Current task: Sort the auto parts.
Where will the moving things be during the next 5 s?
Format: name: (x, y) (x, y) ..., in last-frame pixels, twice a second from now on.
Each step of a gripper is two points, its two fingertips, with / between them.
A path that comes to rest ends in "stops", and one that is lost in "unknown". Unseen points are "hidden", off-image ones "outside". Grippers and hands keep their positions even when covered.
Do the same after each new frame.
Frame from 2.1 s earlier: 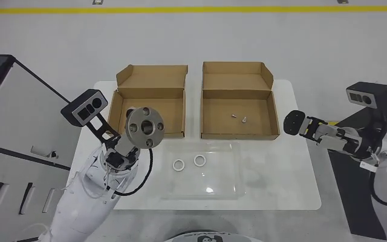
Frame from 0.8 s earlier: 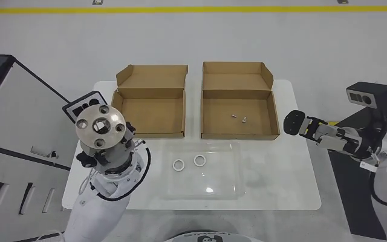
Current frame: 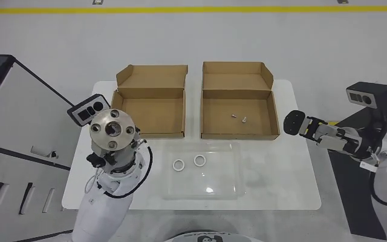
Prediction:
metal flange hub: (112, 130) (112, 131) (112, 131) (123, 116) (137, 96) (150, 77) (182, 86) (189, 80) (175, 89) (170, 102) (165, 110)
robot's left gripper: (116, 123)/(102, 133) (129, 128)/(117, 138) (117, 125)/(105, 134) (116, 126)/(104, 136) (116, 126)/(104, 136) (133, 77)/(127, 82) (175, 89)/(179, 91) (185, 77)/(191, 79) (169, 88)/(174, 90) (166, 101)/(171, 104) (160, 109)/(164, 112)

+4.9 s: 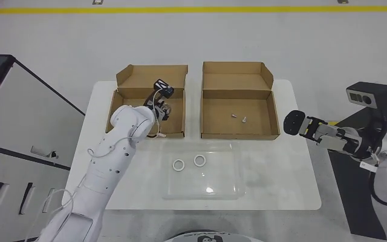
robot's left gripper: (161, 107)/(165, 110) (164, 112)/(168, 115) (162, 113)/(165, 116) (156, 110)/(169, 120) (147, 96)/(175, 115) (159, 103)/(188, 130) (170, 131)/(195, 162) (172, 147)/(196, 177) (181, 152)/(208, 179) (187, 155)/(211, 179) (191, 156)/(206, 171)

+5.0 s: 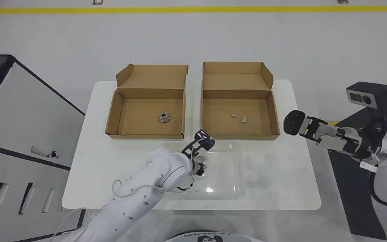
white plastic ring: (200, 160) (200, 160) (200, 161) (199, 164) (197, 168) (198, 170) (198, 171) (199, 171) (199, 171) (201, 162) (203, 152)
robot's left gripper: (191, 156)/(206, 171) (190, 155)/(199, 164) (191, 154)/(198, 163) (192, 157)/(198, 165) (192, 161)/(198, 173) (194, 162)/(199, 172) (193, 160)/(199, 172) (192, 160)/(198, 174) (193, 161)/(199, 175) (193, 163)/(198, 174) (196, 162)/(196, 163)

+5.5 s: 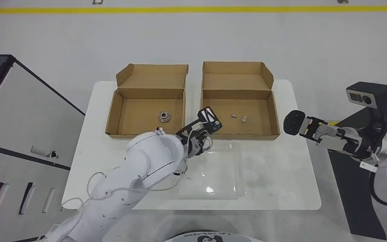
white plastic ring: (204, 143) (191, 130) (177, 116) (163, 106) (138, 101) (105, 109) (104, 112) (111, 115) (119, 117) (116, 110) (97, 109)
robot's left gripper: (201, 138)/(201, 139) (198, 110)/(199, 111) (176, 102)/(176, 103) (164, 100)/(164, 100) (146, 94)/(146, 95) (113, 97)/(112, 98) (134, 104)/(133, 105) (129, 104)/(129, 105) (127, 106)/(127, 107) (137, 98)/(136, 99) (106, 96)/(105, 96)

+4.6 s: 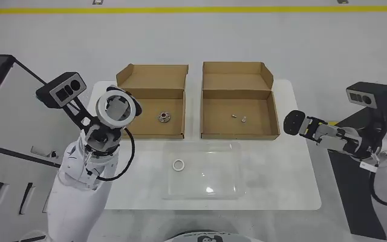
white plastic ring: (115, 109) (100, 110) (137, 109) (188, 105) (189, 93) (175, 94) (164, 100) (156, 104) (150, 110) (149, 116) (149, 118)
robot's left gripper: (125, 97)/(125, 98) (106, 96)/(105, 97) (137, 90)/(137, 91) (193, 101)/(193, 102) (187, 85)/(188, 85) (170, 93)/(170, 93) (160, 97)/(161, 97) (149, 102)/(149, 102) (144, 107)/(144, 107) (143, 114)/(144, 115) (141, 113)/(147, 119)

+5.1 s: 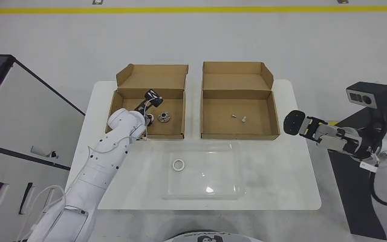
robot's left gripper: (141, 112)/(149, 120) (139, 101)/(156, 118) (151, 100)/(175, 130) (177, 112)/(198, 148) (183, 128)/(198, 165) (188, 135)/(196, 175) (182, 143)/(185, 183) (179, 156)/(180, 177) (182, 154)/(181, 174) (181, 153)/(179, 171) (180, 154)/(178, 170)

